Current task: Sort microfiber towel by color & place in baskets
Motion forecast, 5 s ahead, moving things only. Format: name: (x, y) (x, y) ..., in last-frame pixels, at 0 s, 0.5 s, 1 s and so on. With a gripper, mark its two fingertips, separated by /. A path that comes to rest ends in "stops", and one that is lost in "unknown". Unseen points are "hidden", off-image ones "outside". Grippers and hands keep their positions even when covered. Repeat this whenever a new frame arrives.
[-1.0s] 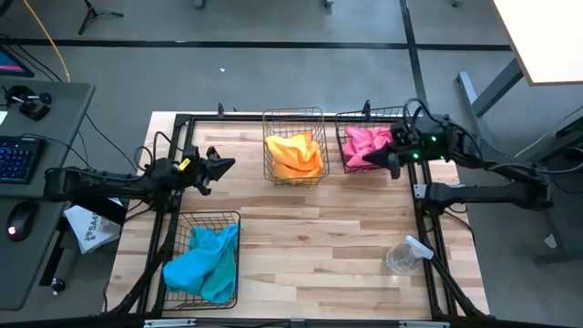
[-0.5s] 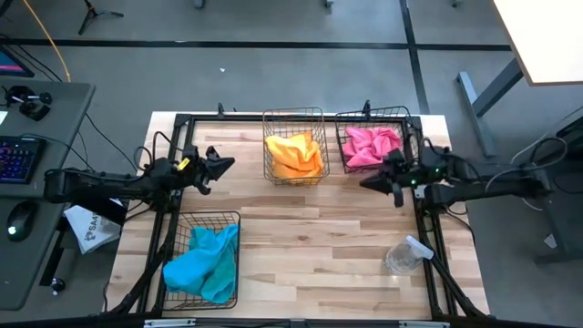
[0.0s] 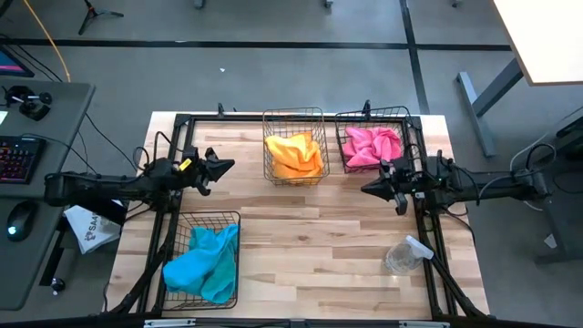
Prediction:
robot's left gripper: (236, 163)/(236, 163) (224, 161)/(224, 161) (225, 167)/(225, 167) (229, 175)/(229, 175) (229, 176)/(229, 176) (229, 176)/(229, 176) (228, 199)/(228, 199) stops

